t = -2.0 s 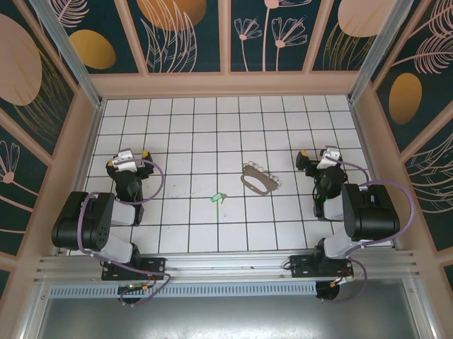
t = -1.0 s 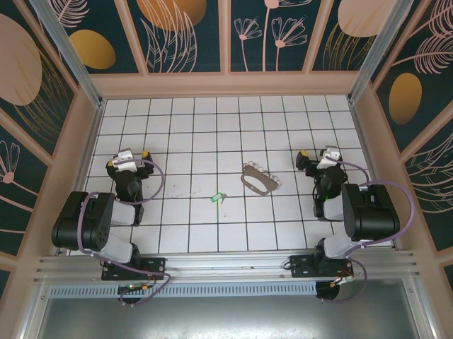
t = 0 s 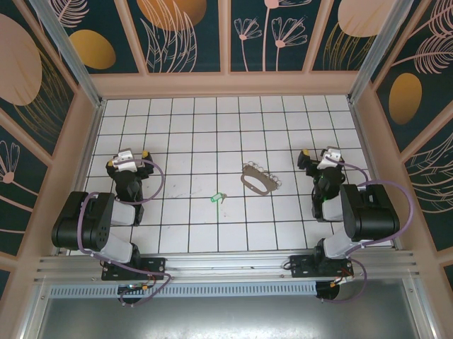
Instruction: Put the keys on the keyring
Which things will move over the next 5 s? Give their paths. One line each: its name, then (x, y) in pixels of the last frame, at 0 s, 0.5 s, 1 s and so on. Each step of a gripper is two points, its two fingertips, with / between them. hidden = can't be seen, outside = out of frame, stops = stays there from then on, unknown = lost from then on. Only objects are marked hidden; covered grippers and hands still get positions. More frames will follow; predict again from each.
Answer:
metal key holder with rings: (260, 179) (260, 179) (260, 179) (260, 179) (260, 179) (260, 179) (260, 179) (260, 179) (258, 177) (255, 174) (252, 173)
robot's left gripper: (117, 158)/(142, 152) (114, 147)/(140, 141) (149, 134)/(173, 131) (189, 157)/(208, 160) (199, 166)/(218, 171) (201, 166)/(218, 172) (201, 166)/(218, 172) (201, 166)/(218, 172) (202, 167)/(217, 171) (200, 165)/(213, 170) (206, 155)/(217, 162)
robot's right gripper: (308, 150)/(332, 154) (309, 137)/(335, 142) (289, 142)/(313, 146) (276, 166)/(297, 171) (275, 179)/(288, 183) (277, 183)/(284, 185) (277, 185)/(282, 186) (277, 187)/(280, 188) (278, 186)/(278, 186) (276, 178)/(276, 178) (260, 171)/(260, 171)

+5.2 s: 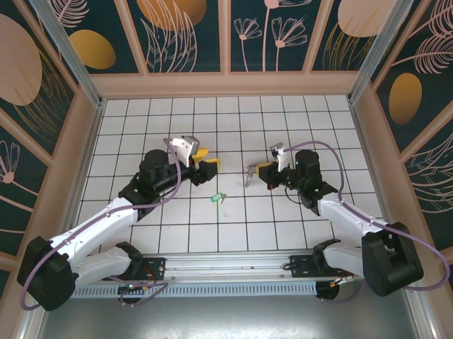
metal key holder with rings: (251, 174) (247, 181) (236, 187) (232, 191) (231, 195) (230, 197) (229, 196) (229, 193) (226, 198) (226, 202) (225, 205)
robot's left gripper: (208, 151)/(219, 160) (217, 156)/(225, 172) (222, 163)/(227, 177) (227, 170)/(231, 182) (232, 178)/(233, 183) (234, 183)/(234, 183) (230, 181)/(230, 181) (228, 182)/(228, 182) (224, 186)/(224, 186) (223, 191)/(223, 191) (222, 194)/(222, 194)
robot's right gripper: (257, 167)/(257, 167) (250, 164)/(250, 164) (242, 176)/(242, 176) (238, 180)/(238, 180) (237, 182)/(237, 182) (236, 182)/(236, 182) (238, 180)/(239, 174) (230, 189)/(233, 180) (231, 187)/(234, 179) (228, 192)/(229, 189) (226, 194)/(226, 194)

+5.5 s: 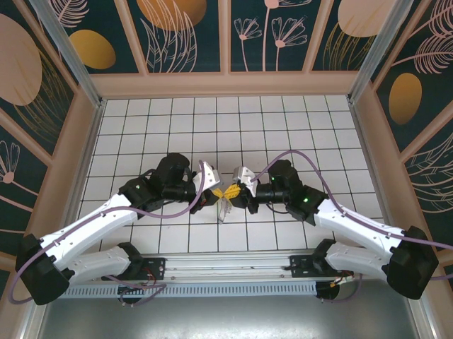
metal key holder with rings: (224, 208) (230, 207) (237, 206) (234, 206) (236, 203) (232, 202) (230, 199) (228, 198) (227, 199) (227, 203) (228, 210)
robot's left gripper: (222, 195)/(222, 195) (219, 187)/(221, 195) (219, 183)/(222, 194) (224, 183)/(226, 195) (227, 182)/(229, 194) (231, 184)/(232, 190) (231, 186)/(231, 186) (222, 177)/(222, 177) (222, 187)/(222, 187) (223, 195)/(223, 195) (223, 197)/(223, 197)
robot's right gripper: (225, 197)/(226, 195) (232, 192)/(232, 192) (237, 192)/(237, 192) (237, 191)/(237, 191) (237, 189)/(237, 189) (236, 188)/(236, 188) (237, 187)/(237, 185) (235, 188)/(239, 179) (232, 197)/(235, 188) (229, 198)/(231, 190) (227, 197)/(227, 197)

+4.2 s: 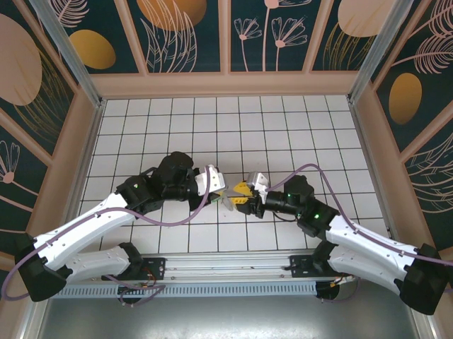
metal key holder with rings: (226, 200) (228, 206) (227, 214) (229, 212) (232, 211) (235, 211) (237, 216) (238, 219) (234, 216) (224, 215) (221, 219)
robot's left gripper: (222, 190)/(222, 190) (223, 197)/(223, 197) (223, 197)/(223, 197) (217, 196)/(219, 205) (223, 193)/(225, 203) (229, 191)/(230, 203) (235, 196)/(235, 200) (235, 199)/(235, 199) (231, 196)/(231, 196) (225, 202)/(225, 202) (221, 208)/(221, 208)
robot's right gripper: (231, 199)/(234, 190) (228, 198)/(229, 192) (226, 198)/(226, 198) (234, 199)/(234, 199) (240, 199)/(240, 199) (239, 198)/(239, 198) (239, 196)/(239, 196) (240, 197)/(240, 195) (236, 190)/(239, 181) (230, 204)/(232, 195) (228, 205)/(230, 196)

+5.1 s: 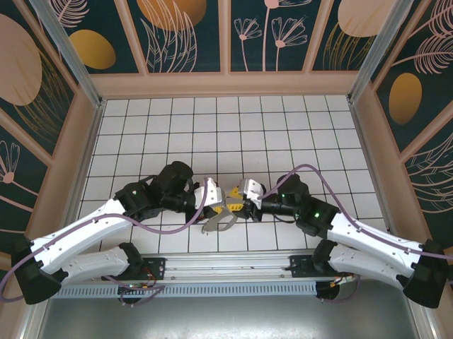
metal key holder with rings: (220, 220) (219, 223) (218, 226) (218, 228) (223, 223) (226, 220) (228, 220) (230, 220) (229, 219) (225, 219) (221, 222)
robot's left gripper: (221, 209)/(221, 209) (221, 212)/(221, 212) (220, 213)/(220, 213) (219, 213)/(219, 213) (217, 200)/(219, 213) (221, 194)/(223, 206) (225, 195)/(227, 205) (228, 197)/(228, 202) (229, 202)/(229, 202) (227, 203)/(227, 203) (223, 210)/(223, 210)
robot's right gripper: (228, 205)/(230, 196) (226, 211)/(227, 202) (224, 211)/(224, 205) (224, 210)/(224, 210) (230, 205)/(230, 205) (234, 205)/(234, 205) (235, 200)/(235, 200) (235, 198)/(235, 198) (236, 198)/(236, 198) (234, 197)/(236, 188) (229, 208)/(231, 198)

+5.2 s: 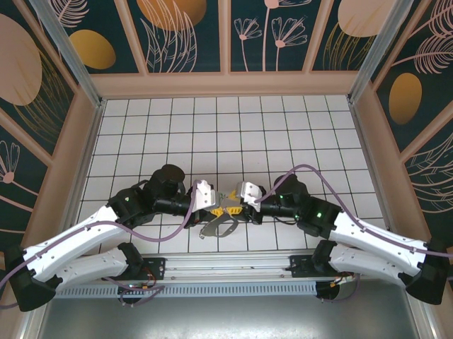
metal key holder with rings: (219, 225) (218, 227) (217, 229) (220, 225) (221, 220) (222, 216) (224, 213) (225, 207) (227, 204) (230, 200) (237, 191)
robot's left gripper: (222, 212)/(222, 212) (221, 214)/(221, 214) (221, 215)/(221, 215) (215, 191)/(219, 213) (217, 192)/(220, 207) (222, 195)/(224, 205) (219, 185)/(225, 203) (223, 190)/(227, 206) (229, 192)/(232, 206) (226, 186)/(230, 203) (213, 168)/(227, 190)
robot's right gripper: (227, 208)/(229, 199) (227, 214)/(227, 206) (227, 213)/(227, 213) (228, 209)/(228, 209) (231, 203)/(231, 203) (231, 198)/(231, 198) (232, 196)/(232, 196) (234, 190)/(234, 190) (234, 190)/(234, 190) (235, 191)/(235, 191) (244, 171)/(244, 171)

